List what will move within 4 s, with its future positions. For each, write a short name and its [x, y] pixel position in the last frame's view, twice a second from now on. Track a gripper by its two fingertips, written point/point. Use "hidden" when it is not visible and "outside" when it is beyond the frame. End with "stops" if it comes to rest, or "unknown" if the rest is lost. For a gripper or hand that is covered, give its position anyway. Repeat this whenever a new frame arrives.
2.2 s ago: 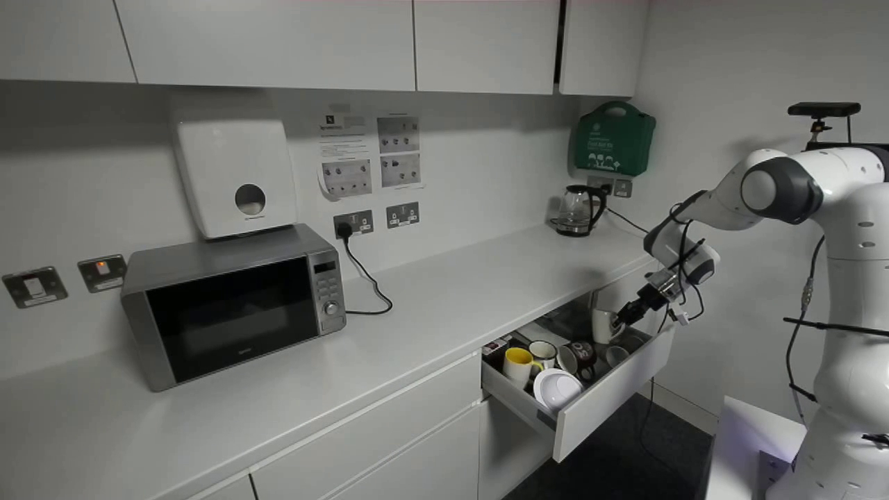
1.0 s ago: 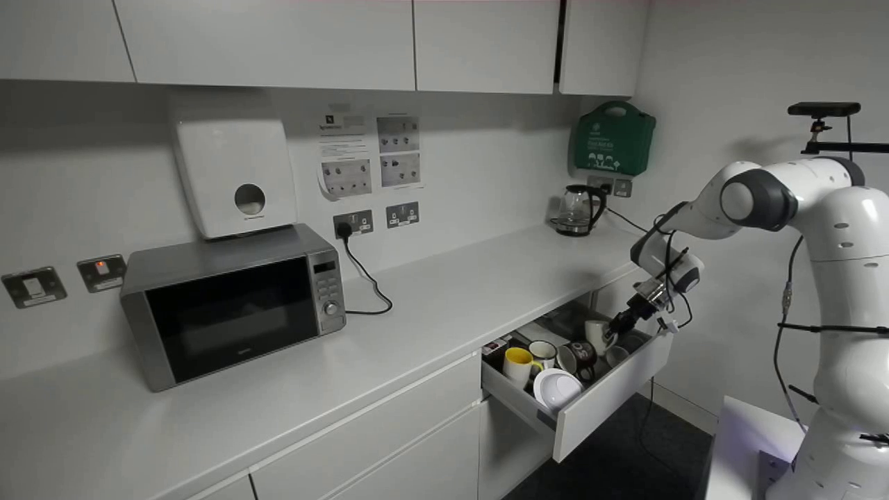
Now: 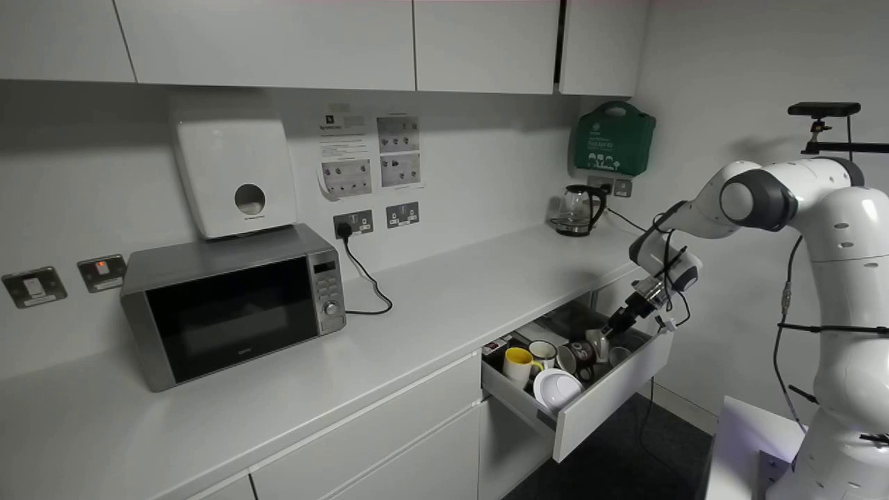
gripper: [608, 340]/[603, 336] [610, 336]/[603, 331] [610, 333]/[602, 329] [620, 320]/[611, 316] [642, 290]/[628, 289] [649, 269]/[632, 272] [653, 268]/[638, 273] [658, 275]/[646, 284] [655, 274]/[645, 284]

